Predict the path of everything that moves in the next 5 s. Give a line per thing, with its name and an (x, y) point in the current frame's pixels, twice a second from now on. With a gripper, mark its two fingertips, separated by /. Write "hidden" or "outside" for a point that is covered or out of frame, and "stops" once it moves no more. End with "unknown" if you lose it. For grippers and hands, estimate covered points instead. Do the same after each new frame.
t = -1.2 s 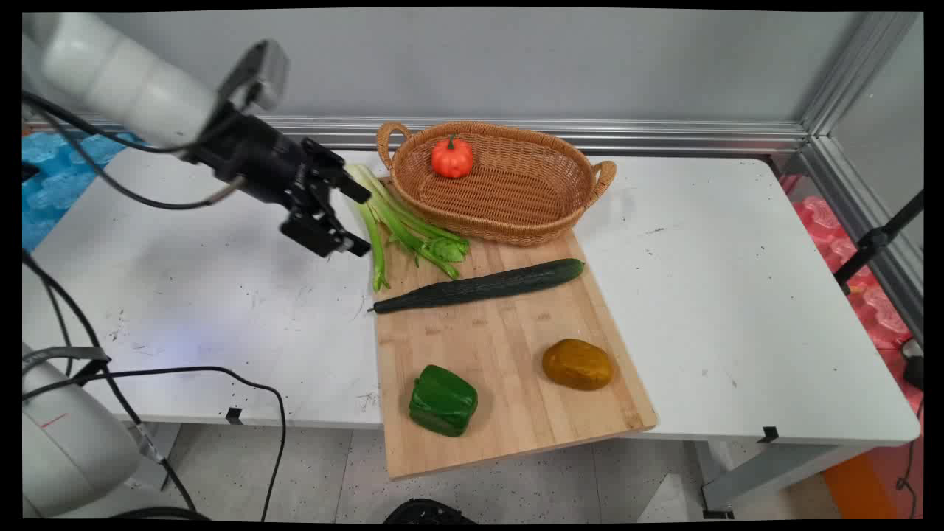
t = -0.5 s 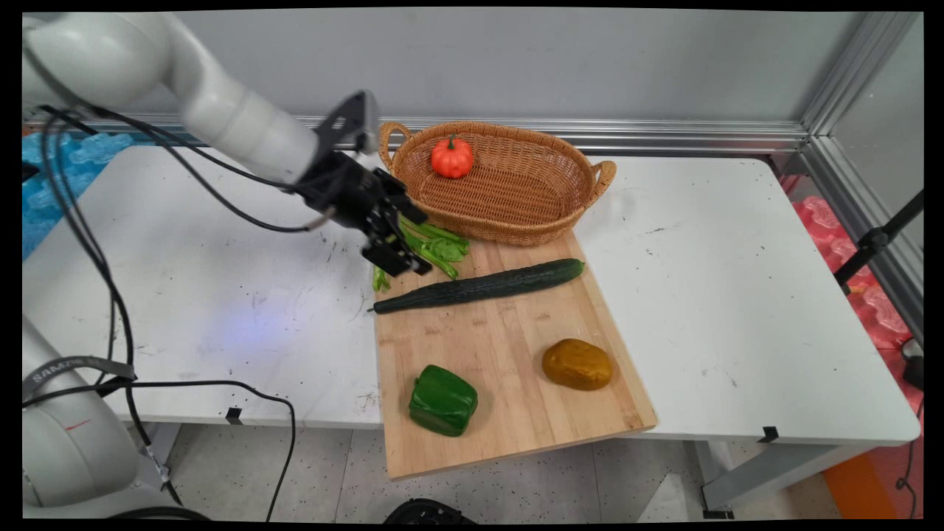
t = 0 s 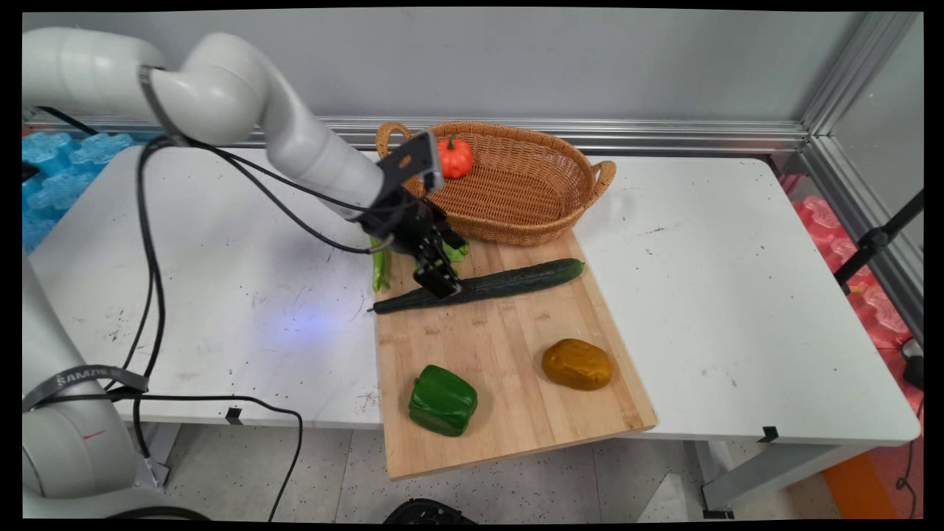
dark green cucumber: (481, 286) (481, 286) (481, 284) (473, 273) (454, 250) (428, 207) (432, 159) (436, 111) (458, 105) (471, 119) (482, 133)
robot gripper: (456, 291)/(462, 243) (486, 302)/(481, 256) (491, 297)/(488, 268) (484, 286)/(482, 264) (465, 263)/(464, 241) (439, 221)/(439, 199) (441, 173)/(443, 151) (443, 126)/(448, 104) (461, 119)/(469, 96) (471, 131)/(482, 110) (480, 143)/(492, 124)

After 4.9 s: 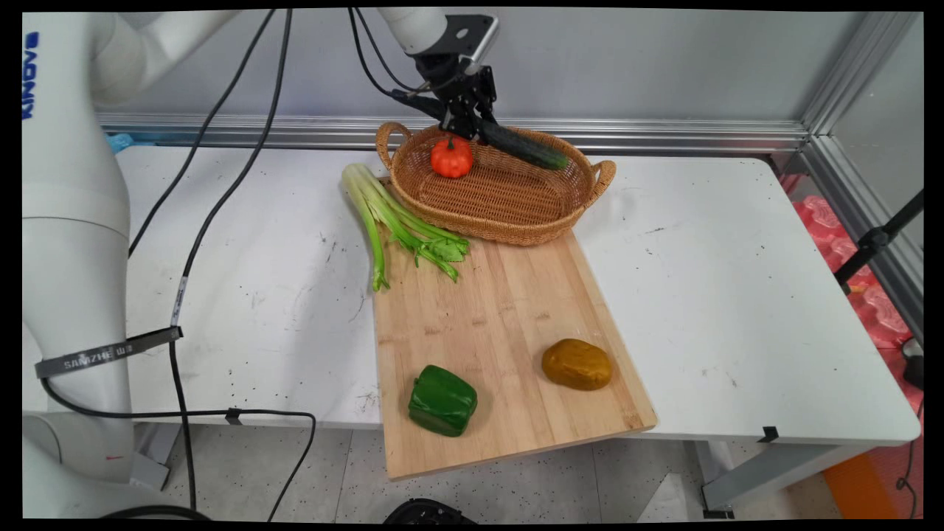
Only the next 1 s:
dark green cucumber: (481, 131) (485, 144) (485, 156)

